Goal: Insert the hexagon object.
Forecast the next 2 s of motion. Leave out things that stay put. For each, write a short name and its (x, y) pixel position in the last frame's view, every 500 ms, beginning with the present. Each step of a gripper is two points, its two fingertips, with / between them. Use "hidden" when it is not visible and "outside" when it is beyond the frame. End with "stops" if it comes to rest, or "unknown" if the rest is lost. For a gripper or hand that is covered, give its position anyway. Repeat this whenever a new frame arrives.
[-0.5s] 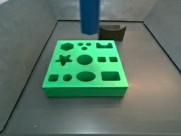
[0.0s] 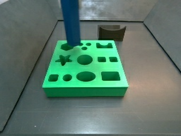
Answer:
blue hexagonal peg: (71, 19) (66, 24) (63, 26) (66, 32) (66, 39)
gripper: (77, 7)/(64, 7) (71, 13)/(59, 13) (68, 15)/(56, 15) (71, 21)/(60, 21) (71, 32)/(60, 32)

